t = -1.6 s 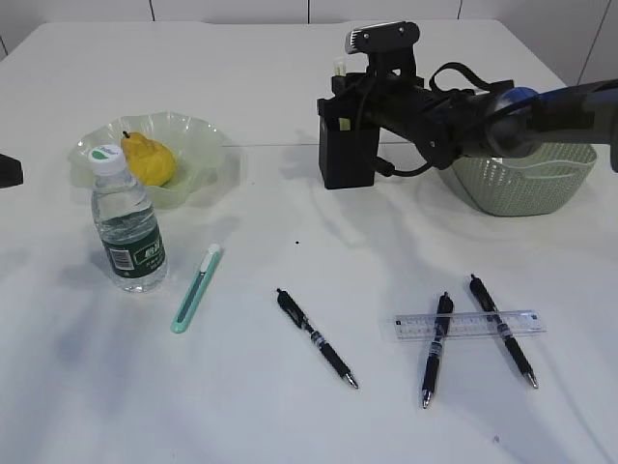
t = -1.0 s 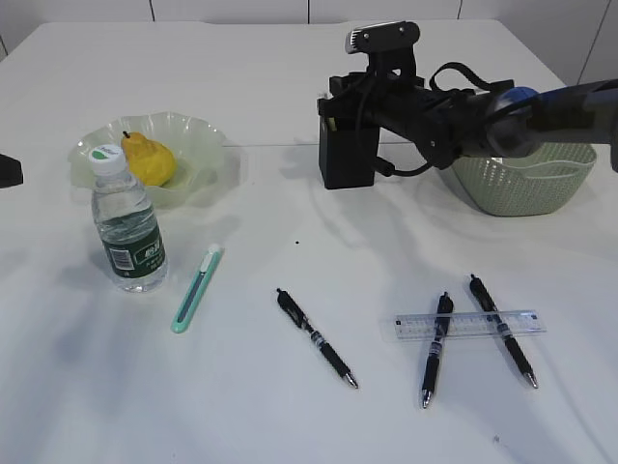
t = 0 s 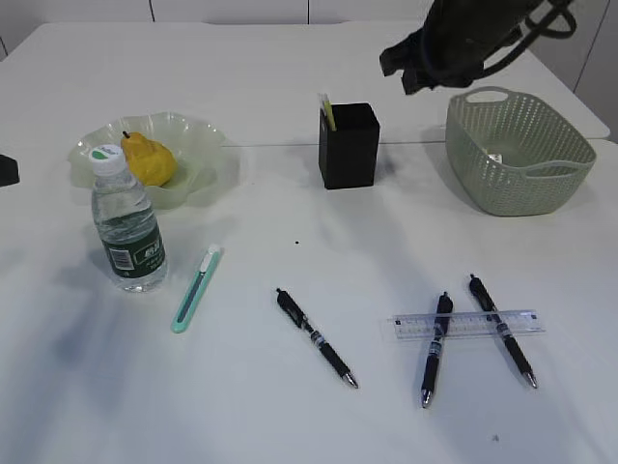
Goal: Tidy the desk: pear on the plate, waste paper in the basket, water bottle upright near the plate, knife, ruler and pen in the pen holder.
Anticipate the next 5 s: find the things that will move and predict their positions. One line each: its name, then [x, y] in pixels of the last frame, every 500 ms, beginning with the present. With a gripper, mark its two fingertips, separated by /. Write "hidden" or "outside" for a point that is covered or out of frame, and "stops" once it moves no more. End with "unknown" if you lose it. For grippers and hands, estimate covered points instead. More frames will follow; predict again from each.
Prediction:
robot's left gripper: outside/[10, 173] outside outside outside outside outside outside outside outside outside/[22, 227] [31, 174]/[87, 188]
robot's right gripper: [409, 89]/[428, 84] [426, 118]/[447, 115] [436, 105]/[458, 101] [435, 104]/[457, 100] [434, 101]/[455, 97] [433, 99]/[455, 96] [431, 97]/[453, 94] [429, 95]/[451, 92] [429, 95]/[451, 91] [434, 99]/[456, 95] [438, 107]/[460, 103]

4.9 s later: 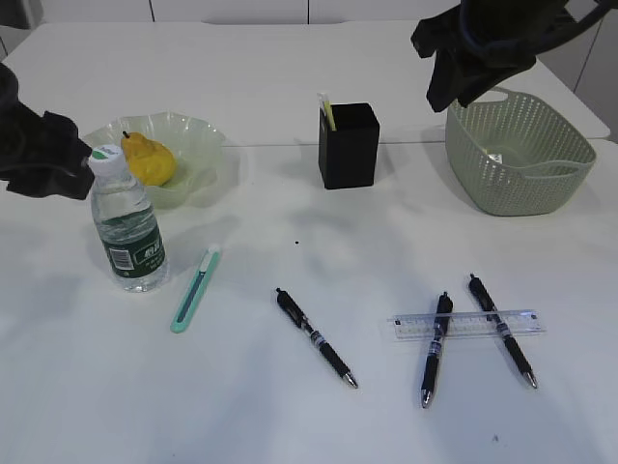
teal utility knife: [197, 288] [197, 288] [197, 288] [197, 288] [197, 288] [197, 288] [197, 288] [197, 288] [197, 288] [203, 289] [213, 290]
robot's left gripper: [27, 169]/[83, 182] [97, 216]/[153, 228] [125, 268]/[180, 275] [175, 283]/[224, 289] [187, 305]/[233, 314] [173, 294]/[218, 301] [183, 300]/[226, 307] [188, 305]/[230, 314] [192, 311]/[233, 320] [197, 320]/[238, 328] [205, 322]/[230, 327]

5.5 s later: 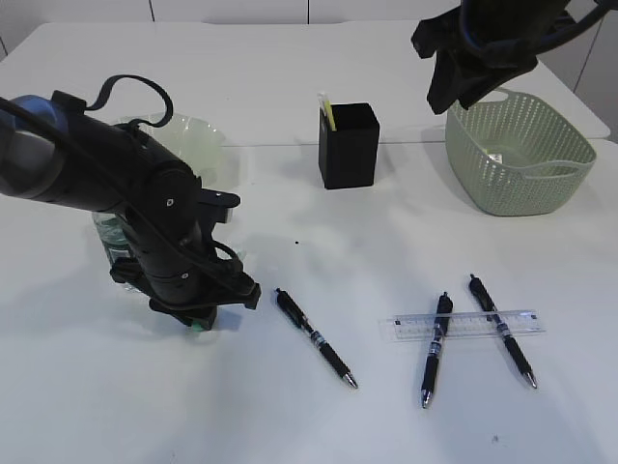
teal utility knife: [219, 289] [218, 289] [214, 285] [212, 257] [214, 227] [231, 214] [244, 191] [242, 147] [256, 128] [246, 104] [247, 96]
robot's left gripper: [210, 324]/[221, 326] [209, 323]/[218, 324] [206, 318]/[215, 320] [207, 292]/[216, 294] [204, 256]/[213, 257] [204, 241]/[213, 243] [227, 230]/[236, 232] [223, 190]/[233, 192] [230, 179]/[241, 181] [222, 161]/[233, 163] [225, 152]/[236, 154]
robot's right gripper: [438, 108]/[461, 104] [438, 108]/[461, 104] [438, 108]/[461, 104] [438, 108]/[461, 104] [438, 108]/[461, 104] [438, 108]/[461, 104] [439, 108]/[462, 104] [440, 108]/[462, 104] [440, 109]/[463, 105] [435, 107]/[457, 104] [385, 87]/[408, 93]

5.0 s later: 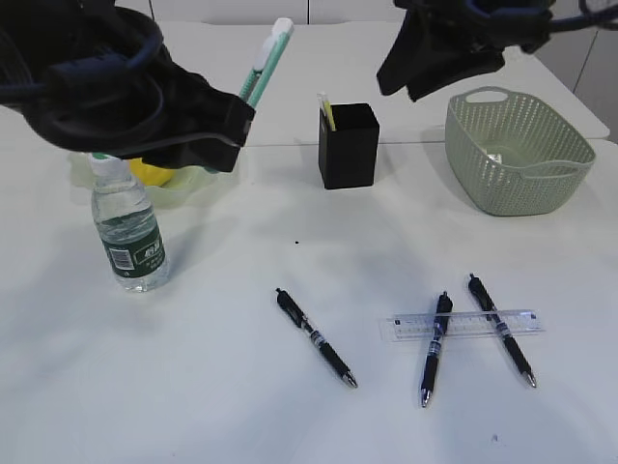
teal utility knife: [247, 96] [248, 93] [252, 85] [256, 78] [258, 73] [258, 71] [259, 69] [258, 71] [250, 68] [245, 66] [244, 67]
robot's left gripper: [225, 152]/[236, 154] [226, 150]/[237, 152] [231, 143]/[242, 144] [235, 137]/[245, 139] [235, 136]/[246, 138] [239, 131]/[249, 132] [239, 130]/[250, 132] [238, 132]/[249, 133] [230, 134]/[254, 137] [202, 125]/[261, 137] [134, 81]/[202, 94]
robot's right gripper: [385, 87]/[408, 93] [339, 60]/[361, 78] outside/[321, 25] outside/[294, 19] outside/[292, 38] [257, 5]/[281, 38] [260, 17]/[272, 33] [263, 24]/[271, 35] [257, 18]/[266, 30] [254, 13]/[263, 25] [256, 11]/[265, 23]

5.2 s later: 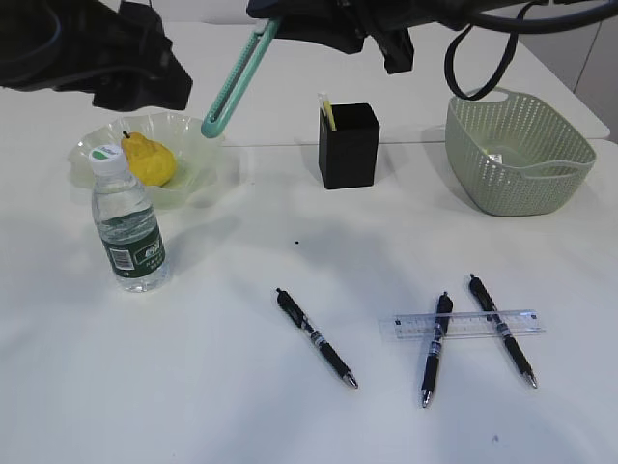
teal utility knife: [243, 67] [250, 63] [280, 72] [313, 74] [347, 77] [374, 77] [375, 73] [369, 95] [362, 124] [360, 133] [360, 133]
robot's left gripper: [116, 76]/[184, 86] [11, 67]/[80, 66] outside outside outside outside outside stops
robot's right gripper: [256, 11]/[265, 23] [263, 5]/[271, 17] [300, 19]/[307, 30] [354, 58]/[360, 65] [366, 50]/[372, 55] [372, 46]/[379, 46] [373, 39]/[380, 39] [363, 80]/[370, 80] [355, 94]/[366, 93] [350, 86]/[367, 87] outside/[372, 3]

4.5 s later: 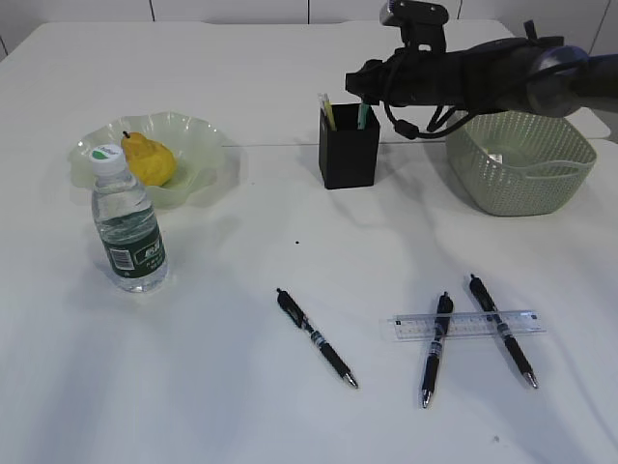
robot's right gripper: [350, 88]/[367, 89] [352, 3]/[372, 6] [379, 1]/[402, 1] outside [491, 75]/[518, 68] [503, 185]/[529, 177] [485, 220]/[497, 201] [493, 285]/[484, 261] [495, 338]/[485, 311] [488, 333]/[476, 303] [485, 341]/[473, 311]

